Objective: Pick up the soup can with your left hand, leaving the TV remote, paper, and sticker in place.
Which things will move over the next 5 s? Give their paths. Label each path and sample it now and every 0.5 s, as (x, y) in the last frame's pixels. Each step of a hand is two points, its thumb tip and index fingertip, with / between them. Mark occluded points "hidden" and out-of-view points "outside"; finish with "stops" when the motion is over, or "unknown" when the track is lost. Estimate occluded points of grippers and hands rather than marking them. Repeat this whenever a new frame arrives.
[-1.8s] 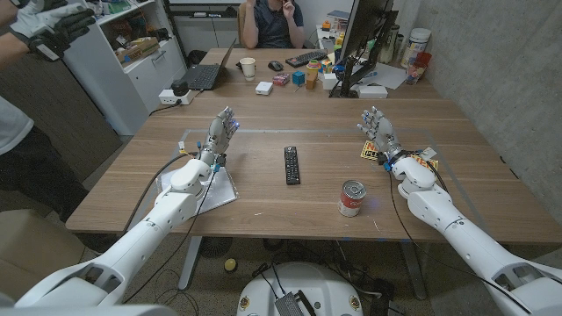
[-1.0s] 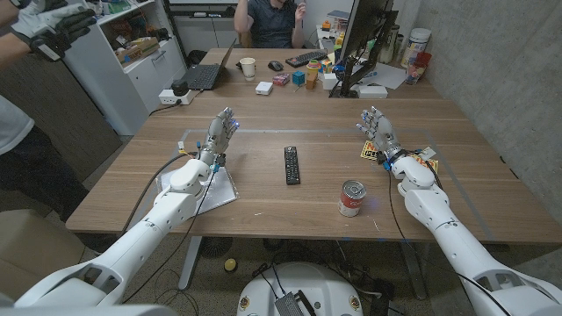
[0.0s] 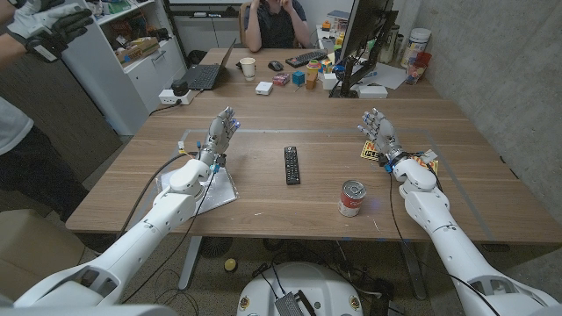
left robot hand: (239, 124)/(229, 108) (238, 123)/(229, 107) (238, 123)/(229, 106) (238, 123)/(230, 107) (239, 124)/(230, 107) (255, 100)/(247, 79) (275, 71)/(267, 45) (299, 61)/(292, 24) (332, 68)/(327, 11) (362, 78)/(373, 9) (369, 94)/(392, 29)
seated person's hand, image right: (282, 2)/(281, 0) (275, 4)/(271, 1) (272, 5)/(268, 3) (270, 5)/(267, 5) (268, 6)/(266, 7) (269, 6)/(266, 7) (269, 6)/(268, 8) (267, 5)/(264, 6) stops

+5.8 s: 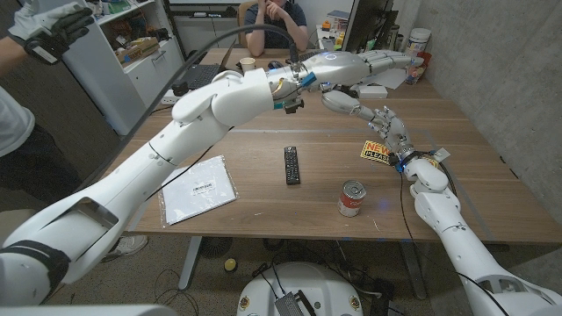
left robot hand: (380, 120)/(422, 61) (383, 132)/(419, 80) (379, 146)/(418, 101) (374, 161)/(412, 120) (371, 170)/(407, 133) (367, 176)/(405, 140) (363, 181)/(401, 147) (358, 186)/(399, 156) (353, 188)/(396, 165) (348, 190)/(391, 171) (345, 193)/(386, 177)

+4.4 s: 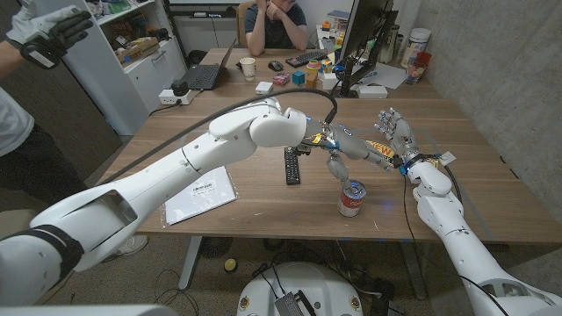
left robot hand: (349, 189)/(393, 169) (346, 193)/(386, 176) (343, 195)/(383, 181) (343, 197)/(382, 183) (343, 200)/(381, 186) (342, 203)/(378, 190) (341, 206)/(376, 195) (339, 206)/(373, 198) (338, 204)/(368, 200) (339, 203)/(366, 199) (337, 200)/(363, 196)
standing person's gloved left hand: (26, 0)/(76, 8) (27, 2)/(77, 10) (28, 3)/(78, 11) (28, 4)/(78, 11) (29, 5)/(78, 12) (30, 6)/(79, 12) (33, 7)/(81, 13) (37, 8)/(84, 14) (40, 8)/(88, 15) (43, 7)/(92, 16) (45, 7)/(95, 15)

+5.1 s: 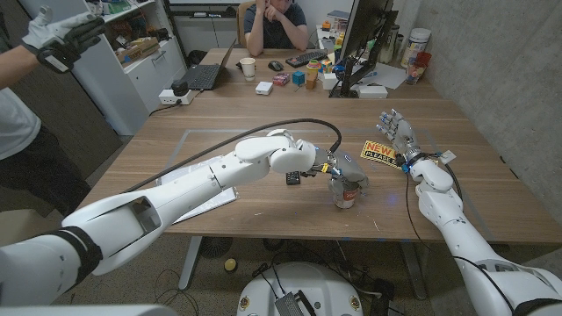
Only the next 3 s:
red and white soup can: (346, 190) (350, 180) (351, 173) (352, 162) (354, 151) (358, 143) (363, 136)
left robot hand: (336, 199)/(363, 195) (342, 190)/(366, 185) (344, 182)/(367, 176) (346, 171)/(369, 164) (348, 162)/(371, 152) (353, 154)/(376, 141) (357, 149)/(381, 133)
seated person's hand, image right: (268, 9)/(265, 7) (268, 9)/(265, 7) (268, 9)/(265, 7) (268, 9)/(266, 7) (269, 9)/(267, 7) (276, 18)/(274, 19) (291, 42)/(287, 46)

